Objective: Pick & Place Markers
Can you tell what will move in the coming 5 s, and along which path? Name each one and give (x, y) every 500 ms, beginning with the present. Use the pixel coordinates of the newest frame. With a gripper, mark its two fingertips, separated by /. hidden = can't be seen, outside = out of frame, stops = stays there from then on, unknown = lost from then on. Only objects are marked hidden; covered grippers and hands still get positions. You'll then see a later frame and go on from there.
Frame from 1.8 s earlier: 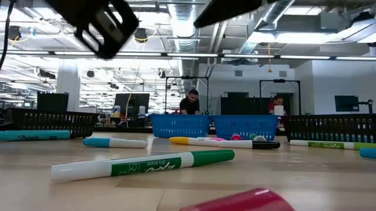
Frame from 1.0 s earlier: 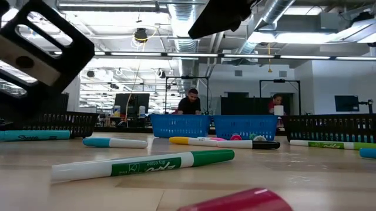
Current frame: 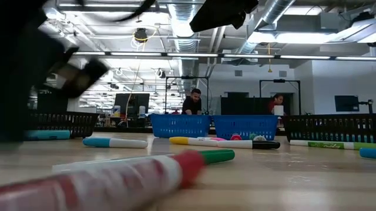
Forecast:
dark red Expo marker: (94, 185) (63, 170) (32, 155) (20, 150) (15, 147) (28, 129) (53, 101) (81, 64) (117, 69) (144, 67) hidden
thin green Expo marker: (144, 164) (132, 156) (120, 149) (109, 147) (106, 145) (107, 145) (110, 145) (113, 146) stops
robot's left gripper: outside (81, 13)/(80, 12) (56, 108)/(2, 85) (40, 101)/(9, 86) (35, 130)/(15, 129) (4, 149)/outside (27, 152)/(22, 154) (107, 63)/(107, 60) (134, 68)/(135, 68) (158, 64)/(159, 64) (185, 97)/(185, 97)
robot's right gripper: (192, 27)/(192, 29) (199, 17)/(198, 20) outside outside outside outside outside (196, 14)/(195, 18) (183, 53)/(183, 54) (200, 70)/(200, 71) (229, 86)/(227, 84)

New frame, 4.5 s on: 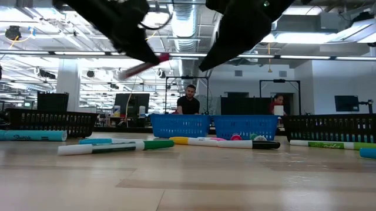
white marker with black cap: (248, 144) (248, 144) (248, 144) (248, 144) (248, 144) (248, 144) (239, 145) (228, 141) (202, 121) (184, 102) (178, 90)
robot's left gripper: (158, 64)/(159, 64) (185, 97)/(185, 97) (185, 108)/(186, 109) (191, 55)/(191, 52) (176, 66)/(174, 63) (175, 67)/(174, 64) (176, 66)/(175, 63) (176, 66)/(175, 63) (175, 62)/(173, 58) (174, 75)/(168, 69) (176, 86)/(172, 84)
robot's right gripper: (200, 70)/(200, 71) (229, 86)/(227, 84) (220, 83)/(220, 84) (225, 89)/(227, 90) (248, 115)/(245, 115) (259, 132)/(254, 131) (247, 161)/(243, 157) (237, 153)/(235, 152) (208, 131)/(208, 131) (184, 104)/(185, 104) (179, 94)/(180, 95)

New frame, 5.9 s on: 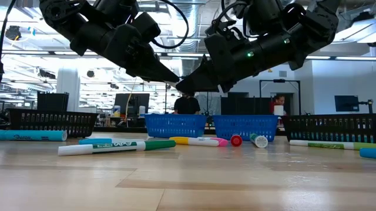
white marker with black cap: (176, 85) (175, 83) (160, 84) (145, 85) (133, 86) hidden hidden hidden hidden hidden hidden
robot's left gripper: (178, 81)/(176, 79) (178, 81)/(176, 79) (178, 82)/(177, 81) (172, 92)/(172, 92) (123, 82)/(124, 81) (75, 103)/(77, 102) (73, 110)/(75, 110) (75, 108)/(77, 109) (99, 100)/(102, 99) (138, 67)/(139, 64) (148, 75)/(147, 73)
robot's right gripper: (177, 88)/(178, 89) (176, 85)/(177, 86) (176, 85)/(177, 86) (181, 99)/(186, 100) (184, 107)/(191, 108) (185, 107)/(191, 109) (184, 108)/(189, 110) (184, 108)/(189, 110) (190, 118)/(194, 120) (199, 140)/(201, 136) (193, 152)/(195, 149)

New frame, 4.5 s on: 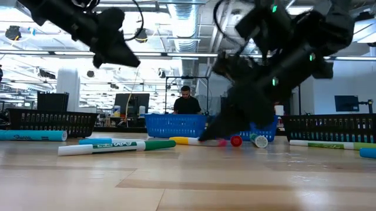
white marker with yellow cap: (194, 142) (188, 142) (181, 141) (177, 138) (175, 135) (169, 134) (144, 128) hidden hidden hidden hidden
white marker with pink cap: (212, 141) (208, 141) (204, 141) (203, 141) (202, 141) (205, 141) (216, 140) stops
robot's left gripper: (138, 67)/(139, 64) (148, 75)/(147, 73) (165, 111)/(162, 108) (163, 140)/(160, 140) (165, 138)/(162, 137) (164, 138)/(163, 138) (127, 113)/(127, 112) (65, 97)/(66, 97) (50, 111)/(52, 112) (74, 95)/(76, 95) (110, 73)/(112, 71)
robot's right gripper: (199, 140)/(201, 136) (193, 152)/(195, 149) (181, 144)/(182, 144) (174, 134)/(175, 134) (174, 134)/(175, 134) (176, 139)/(179, 139) (179, 145)/(185, 144) (180, 146)/(185, 145) (180, 146)/(185, 145) (180, 116)/(184, 119) (217, 138)/(224, 136)

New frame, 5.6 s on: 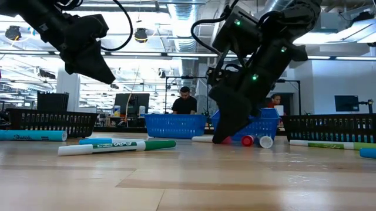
white marker with pink cap: (211, 139) (200, 119) (155, 64) (146, 46) (144, 41) (141, 36) (135, 52) (129, 67) (78, 108) (80, 96) hidden
robot's left gripper: (112, 83)/(114, 80) (131, 61)/(129, 57) (134, 57)/(130, 51) (135, 49)/(131, 43) (138, 42)/(134, 35) (142, 29)/(138, 22) (141, 28)/(140, 26) (132, 62)/(132, 61) (83, 103)/(85, 102) (92, 86)/(93, 85) (68, 106)/(70, 106)
robot's right gripper: (217, 149)/(220, 148) (205, 123)/(207, 123) (159, 69)/(160, 71) (149, 51)/(150, 53) (140, 39)/(141, 41) (139, 37)/(140, 38) (139, 36)/(141, 39) (163, 86)/(168, 89) (172, 97)/(176, 99) stops

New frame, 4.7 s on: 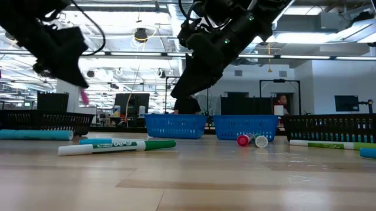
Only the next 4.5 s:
thin green Expo marker: (117, 147) (117, 147) (117, 147) (117, 147) (117, 147) (199, 159) (282, 157) (319, 153) (344, 151) (351, 149)
white marker with light blue cap: (110, 143) (110, 143) (110, 143) (110, 143) (110, 143) (105, 142) (143, 104) (136, 89) (132, 80) (133, 80)
black plastic basket: (46, 124) (46, 124) (69, 124) (74, 124) stops
robot's left gripper: (87, 87)/(88, 87) (69, 113)/(73, 114) (88, 117)/(93, 116) (127, 84)/(130, 80) (133, 73)/(134, 67) (132, 74)/(133, 67) (132, 74)/(131, 66) (132, 89)/(131, 85) (134, 85)/(133, 82) (134, 84)/(134, 82)
robot's right gripper: (172, 96)/(176, 98) (170, 94)/(174, 97) (161, 84)/(165, 87) (161, 76)/(161, 82) (127, 113)/(127, 113) (122, 161)/(122, 159) (148, 106)/(148, 105) (134, 79)/(134, 79) (135, 81)/(136, 81) (142, 91)/(146, 89)

